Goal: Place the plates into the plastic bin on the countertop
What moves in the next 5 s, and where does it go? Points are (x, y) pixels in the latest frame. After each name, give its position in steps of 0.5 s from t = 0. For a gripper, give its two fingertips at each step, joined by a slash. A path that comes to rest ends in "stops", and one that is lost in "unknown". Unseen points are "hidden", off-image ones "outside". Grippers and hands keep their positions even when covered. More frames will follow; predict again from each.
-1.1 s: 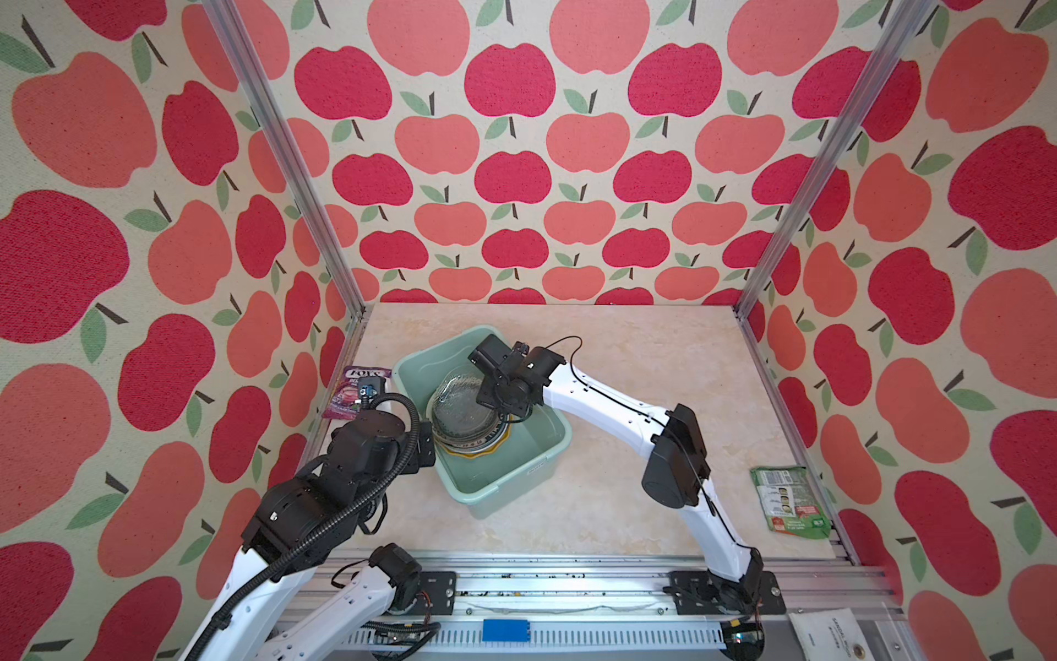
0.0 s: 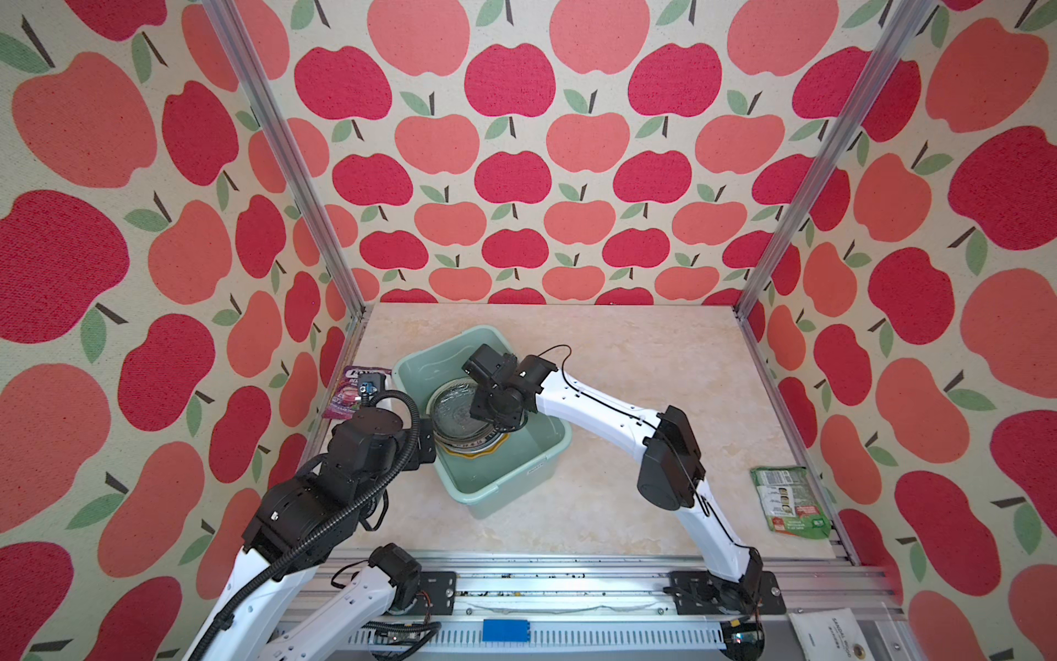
mint green plastic bin: (482, 421) (482, 421) (483, 421) (484, 421) (505, 425) (534, 429) (565, 435) stops
grey glass plate: (462, 410) (464, 410) (465, 410) (466, 410) (487, 411) (515, 415) (545, 420) stops
plate stack with yellow rim: (469, 418) (469, 418) (469, 418) (469, 418) (490, 419) (518, 423) (547, 428) stops
robot's left gripper: (372, 422)/(428, 419) (374, 420)/(430, 418) (388, 413)/(442, 413) (395, 410)/(449, 409) (390, 412)/(444, 410) (394, 410)/(446, 407) (390, 396)/(441, 386) (353, 426)/(394, 404) (354, 429)/(392, 407) (379, 405)/(418, 395) (381, 400)/(421, 391)
robot's right gripper: (477, 413)/(494, 418) (468, 377)/(493, 374) (520, 368)/(547, 359) (527, 387)/(540, 382) (541, 394)/(545, 393) (606, 415)/(611, 414) (624, 383)/(647, 383) (706, 387)/(737, 388) (691, 400)/(718, 400) (674, 396)/(713, 396) (674, 393)/(713, 391)

